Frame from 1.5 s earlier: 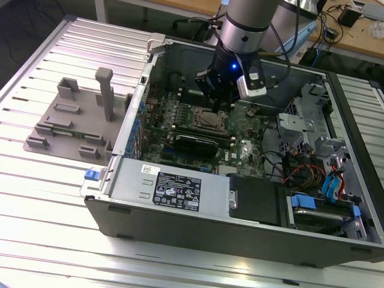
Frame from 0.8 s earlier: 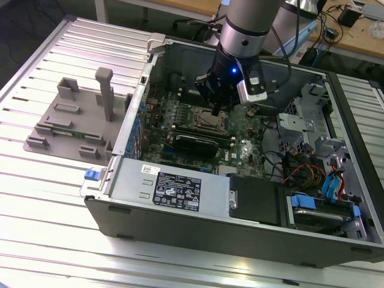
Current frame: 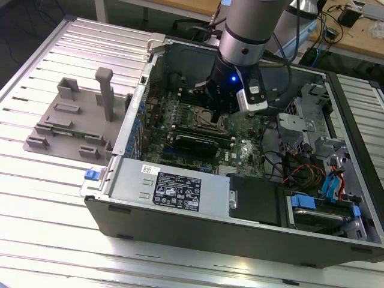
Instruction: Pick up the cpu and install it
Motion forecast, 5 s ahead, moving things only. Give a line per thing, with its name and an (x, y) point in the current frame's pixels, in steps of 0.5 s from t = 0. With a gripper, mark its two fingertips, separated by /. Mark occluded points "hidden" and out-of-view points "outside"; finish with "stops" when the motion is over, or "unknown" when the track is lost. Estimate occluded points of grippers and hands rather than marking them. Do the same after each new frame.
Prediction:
black robot gripper: (212, 122)/(215, 122) (210, 123)/(214, 124) (208, 125)/(212, 125) (207, 126)/(210, 126) (205, 126)/(208, 127) (203, 127)/(207, 128) (202, 128)/(206, 128) (201, 128)/(205, 128) (199, 127)/(202, 128) (196, 127)/(200, 128) (194, 127)/(198, 127)

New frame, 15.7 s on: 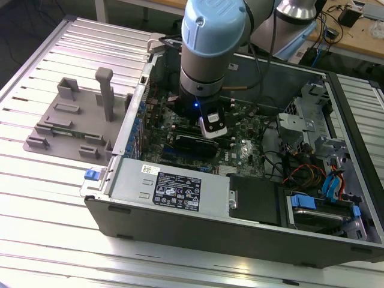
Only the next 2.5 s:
black robot gripper: (190, 125)/(194, 126) (193, 127)/(196, 128) (196, 127)/(199, 128) (199, 124)/(203, 125) (203, 122)/(207, 122) (207, 119)/(210, 119)

